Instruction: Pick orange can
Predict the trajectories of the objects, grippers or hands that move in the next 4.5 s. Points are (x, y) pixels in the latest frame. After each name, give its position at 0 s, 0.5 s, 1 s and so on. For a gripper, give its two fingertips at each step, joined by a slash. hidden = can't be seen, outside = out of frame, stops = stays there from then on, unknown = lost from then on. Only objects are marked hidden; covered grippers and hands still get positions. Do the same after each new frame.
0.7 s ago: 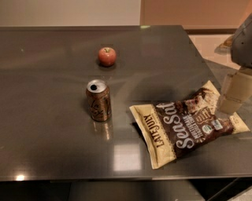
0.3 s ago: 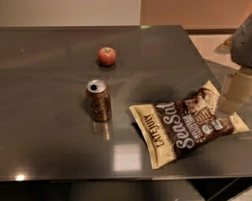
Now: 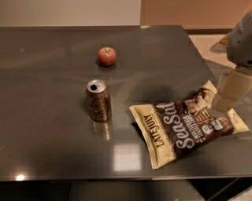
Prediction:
orange soda can: (99, 100) (99, 100) (99, 100) (99, 100) (99, 100) (98, 101) (97, 102) (97, 100) (99, 91) (102, 76)
robot gripper: (215, 114)/(211, 49) (186, 108)/(189, 47) (157, 105)/(168, 49) (129, 104)/(147, 54) (108, 112)/(129, 65) (94, 117)/(113, 76) (90, 113)/(105, 84) (88, 108)/(100, 87) (90, 98)/(102, 77) (93, 83)/(104, 61)

